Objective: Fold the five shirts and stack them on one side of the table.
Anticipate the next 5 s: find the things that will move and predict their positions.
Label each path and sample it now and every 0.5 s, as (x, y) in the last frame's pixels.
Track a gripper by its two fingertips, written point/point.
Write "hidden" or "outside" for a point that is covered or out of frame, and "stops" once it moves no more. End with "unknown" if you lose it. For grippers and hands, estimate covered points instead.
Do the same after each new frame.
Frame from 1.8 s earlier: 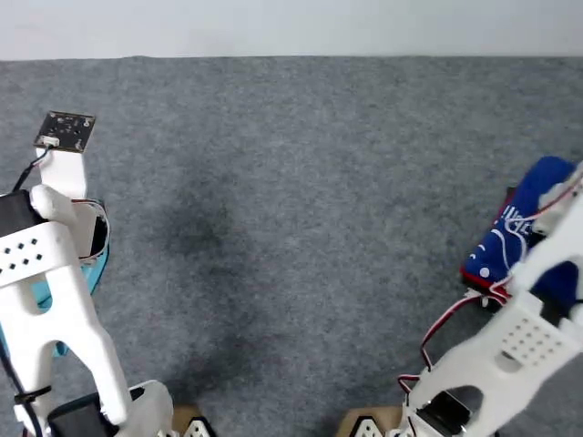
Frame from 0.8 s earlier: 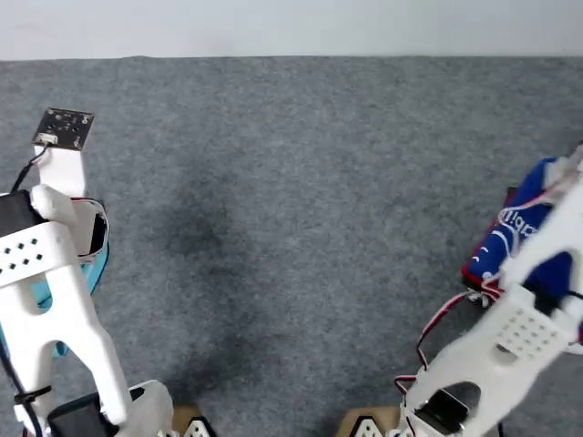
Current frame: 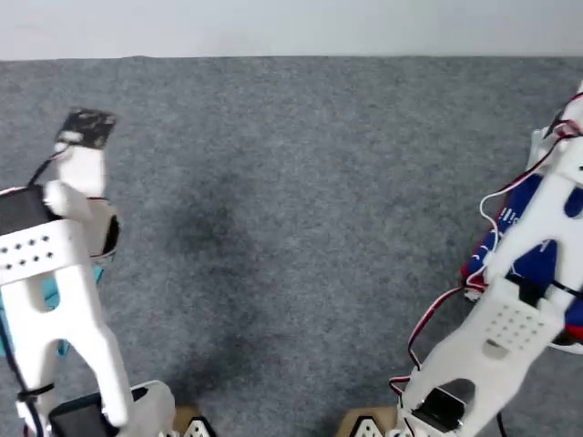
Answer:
teal T-shirt: (44, 271) (44, 271) (44, 269) (46, 271) (78, 276) (180, 244) (180, 246) (180, 246) (180, 246) (180, 246) (183, 242)
left gripper: (106, 244)/(91, 244) (68, 303)/(51, 304) (66, 316)/(52, 317) (83, 292)/(74, 293) (166, 189)/(155, 186) (291, 189)/(276, 178) (207, 238)/(183, 221) (155, 318)/(133, 299) (139, 339)/(118, 322) (124, 345)/(108, 332) (110, 320)/(100, 314)
right gripper: (547, 155)/(558, 142) (508, 205)/(519, 188) (506, 213)/(519, 195) (511, 216)/(525, 198) (500, 240)/(515, 219) (490, 253)/(507, 230) (486, 251)/(503, 229) (469, 245)/(487, 224) (455, 247)/(472, 225) (419, 243)/(434, 222) (358, 226)/(371, 208)

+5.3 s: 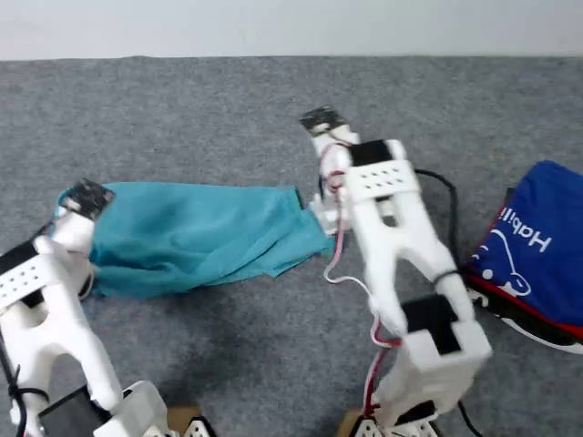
left gripper: (93, 284)/(84, 280) (75, 247)/(65, 245) (77, 244)/(67, 242) (79, 246)/(69, 245) (83, 249)/(73, 248) (83, 249)/(73, 248) (83, 249)/(73, 248) (75, 239)/(58, 236) (78, 234)/(56, 229) (89, 237)/(67, 231) (90, 239)/(67, 233)
right gripper: (314, 217)/(325, 199) (285, 237)/(301, 231) (274, 246)/(295, 256) (269, 260)/(290, 269) (269, 280)/(290, 286) (270, 282)/(290, 289) (271, 279)/(289, 284) (273, 254)/(288, 259) (280, 259)/(294, 263) (285, 279)/(298, 282) (288, 285)/(301, 288)

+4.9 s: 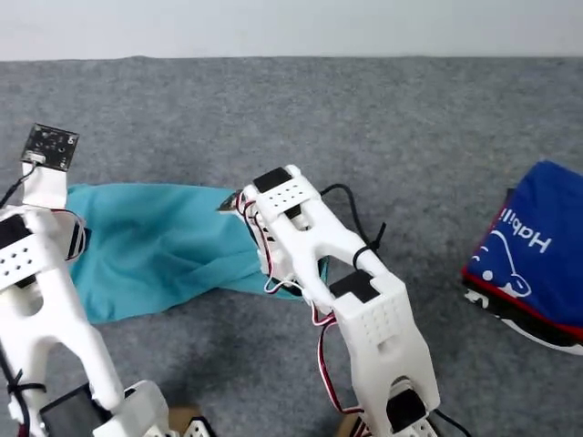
teal T-shirt: (184, 246) (185, 246) (186, 244) (188, 231) (194, 217) (200, 217) (202, 216) (204, 215) (220, 211) (220, 219) (221, 232)
left gripper: (89, 237)/(67, 231) (91, 248)/(69, 239) (102, 303)/(80, 288) (107, 251)/(92, 239) (87, 161)/(75, 152) (70, 195)/(49, 181) (89, 215)/(72, 204) (107, 236)/(95, 227) (100, 224)/(93, 217) (84, 228)/(77, 220) (122, 249)/(113, 242)
right gripper: (288, 286)/(301, 289) (288, 281)/(301, 284) (324, 239)/(336, 239) (324, 236)/(336, 235) (333, 230)/(343, 228) (347, 225)/(357, 221) (347, 223)/(357, 220) (348, 222)/(358, 218) (348, 203)/(358, 198) (360, 191)/(369, 183) (343, 201)/(352, 195)

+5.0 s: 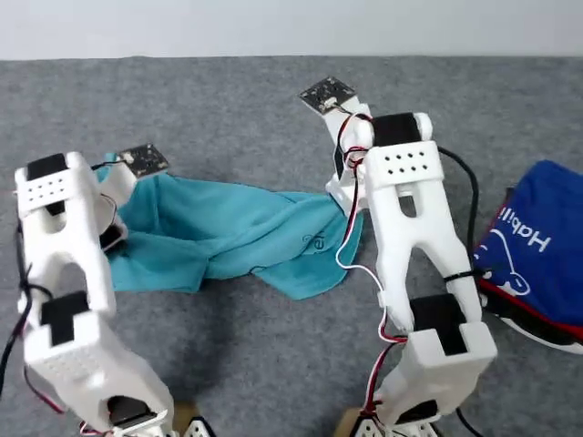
teal T-shirt: (221, 232) (221, 232) (221, 232) (221, 232) (221, 232) (221, 232) (222, 231) (223, 227) (223, 222) (225, 203) (227, 162)
left gripper: (122, 249)/(113, 242) (122, 263)/(110, 253) (121, 277)/(107, 265) (124, 288)/(107, 273) (131, 298)/(112, 281) (132, 298)/(116, 284) (127, 285)/(117, 277) (124, 277)/(115, 269) (118, 263)/(109, 255) (90, 208)/(81, 199) (36, 114)/(24, 107)
right gripper: (343, 201)/(352, 195) (345, 202)/(354, 196) (347, 203)/(356, 196) (348, 203)/(357, 197) (348, 203)/(357, 197) (348, 203)/(357, 197) (348, 197)/(357, 191) (348, 183)/(357, 177) (348, 169)/(357, 163) (356, 144)/(366, 136) (411, 87)/(427, 76)

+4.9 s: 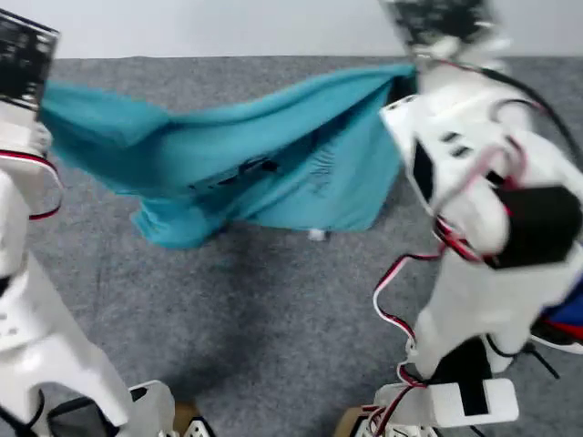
teal T-shirt: (230, 157) (217, 185) (210, 213) (204, 241) (199, 269) (225, 259) (242, 242) (229, 221) (223, 209) (226, 160) (208, 155)
left gripper: (36, 114)/(24, 107) outside outside outside outside outside (131, 121)/(124, 114) (128, 98)/(120, 90) (106, 79)/(98, 71) (66, 20)/(55, 11) outside
right gripper: (394, 86)/(406, 75) (483, 94)/(508, 84) (479, 122)/(503, 112) (452, 156)/(472, 145) (424, 189)/(441, 178) (398, 170)/(410, 161) (373, 143)/(382, 136) (344, 113)/(352, 106) (358, 103)/(367, 96) (422, 106)/(432, 96) (448, 137)/(465, 126)

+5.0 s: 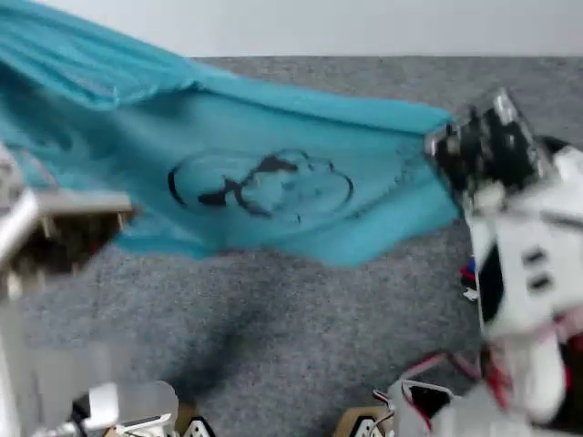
teal T-shirt: (208, 155) (223, 231) (219, 271) (217, 278) (217, 278) (217, 279) (217, 279) (217, 278) (214, 268) (206, 226) (203, 179)
left gripper: outside (35, 38)/(24, 31) (107, 121)/(99, 114) (120, 155)/(112, 148) (121, 167)/(114, 160) (122, 169)/(115, 162) (122, 169)/(115, 162) (121, 168)/(114, 160) (110, 147)/(103, 140) (86, 95)/(77, 86) outside
right gripper: (448, 137)/(465, 126) (418, 196)/(431, 178) (389, 199)/(401, 179) (362, 186)/(373, 166) (310, 181)/(320, 165) (288, 178)/(299, 164) (276, 175)/(289, 162) (276, 192)/(286, 184) (278, 178)/(287, 172) (293, 123)/(303, 114) (360, 124)/(371, 112)

